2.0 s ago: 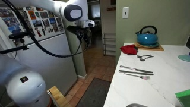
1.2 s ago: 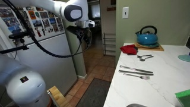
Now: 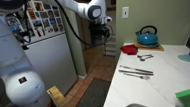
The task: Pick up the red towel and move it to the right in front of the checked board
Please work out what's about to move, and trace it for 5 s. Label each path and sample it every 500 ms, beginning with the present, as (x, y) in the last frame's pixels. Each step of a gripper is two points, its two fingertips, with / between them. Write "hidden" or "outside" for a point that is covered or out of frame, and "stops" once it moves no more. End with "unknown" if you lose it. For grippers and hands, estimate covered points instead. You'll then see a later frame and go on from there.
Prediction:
gripper: (106, 41)/(98, 39) (120, 40)/(111, 40) (122, 40)/(113, 40) (122, 40)/(113, 41) (124, 43)/(115, 43) (127, 45)/(118, 46) (129, 47)/(121, 48) (129, 48)/(123, 49) (128, 49)/(123, 50) (128, 49)/(124, 50) (128, 49)/(126, 50)

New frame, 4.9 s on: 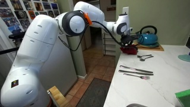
red towel: (129, 50) (129, 50) (128, 49) (128, 48) (127, 47) (126, 47) (124, 45) (120, 44) (121, 41) (125, 40) (132, 42)
gripper: (128, 49)/(125, 50) (127, 49)/(127, 49) (128, 46)/(127, 47) (127, 44)/(127, 44) (125, 41)/(124, 41) (124, 39)/(123, 39) (124, 38)/(123, 38) (122, 36)/(122, 36) (121, 33)/(121, 33) (124, 28)/(123, 28) (130, 30)/(130, 30)

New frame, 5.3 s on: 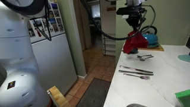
red towel: (135, 42) (153, 43) (171, 46) (180, 49) (183, 55) (183, 69) (180, 79) (177, 80) stops
gripper: (136, 31)/(136, 31) (151, 33)/(150, 33) (171, 34)/(171, 34) (183, 40)/(183, 39) (186, 42)/(186, 41) (188, 65)/(187, 64) (176, 76)/(176, 76) (171, 78)/(171, 78) (169, 76)/(168, 76) (172, 66)/(166, 62) (160, 49)/(150, 45)

